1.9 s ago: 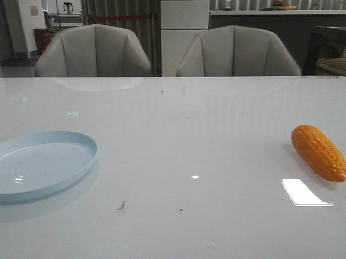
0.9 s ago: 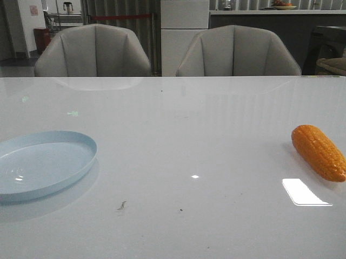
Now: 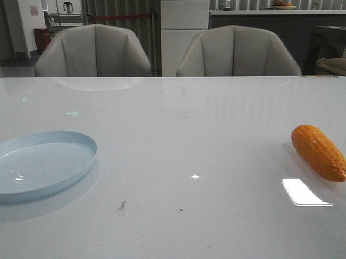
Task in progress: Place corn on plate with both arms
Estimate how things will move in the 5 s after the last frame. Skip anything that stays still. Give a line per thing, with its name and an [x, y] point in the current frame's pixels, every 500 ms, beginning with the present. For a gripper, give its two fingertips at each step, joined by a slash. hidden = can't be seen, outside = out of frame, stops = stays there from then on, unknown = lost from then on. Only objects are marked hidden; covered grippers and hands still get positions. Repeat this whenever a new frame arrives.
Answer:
light blue plate: [31, 166] [31, 166] [31, 166] [31, 166] [31, 166] [31, 166] [31, 166] [31, 166] [31, 166] [53, 132] [106, 107]
robot's left gripper: outside outside outside outside outside outside outside outside outside outside [65, 84]/[71, 83]

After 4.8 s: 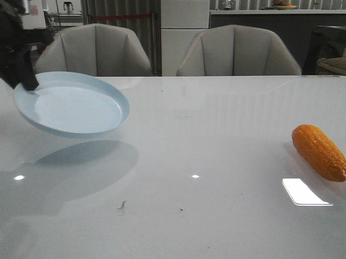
light blue plate: [71, 104] [145, 111] [174, 164] [173, 169] stops
robot's left gripper: [25, 94]/[32, 94] [99, 101]/[105, 101] [125, 146]/[137, 146] [122, 131]/[145, 130] [112, 16]/[125, 15] outside outside outside outside outside outside
robot's right gripper: outside outside outside outside outside outside outside [305, 106]/[343, 109] [299, 124]/[334, 127] [295, 144]/[330, 147] [298, 143]/[324, 145]

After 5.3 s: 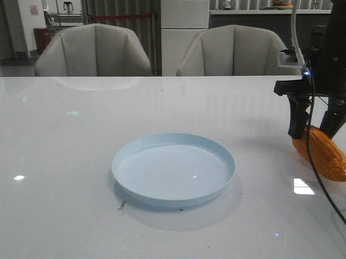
orange corn cob: [321, 154] [262, 101] [206, 100] [177, 151] [180, 155] stops
robot's right gripper: [297, 142]/[324, 145] [265, 72]/[287, 73] [170, 76]/[192, 77] [151, 148]/[173, 144] [147, 138]/[176, 133] outside outside outside outside outside outside

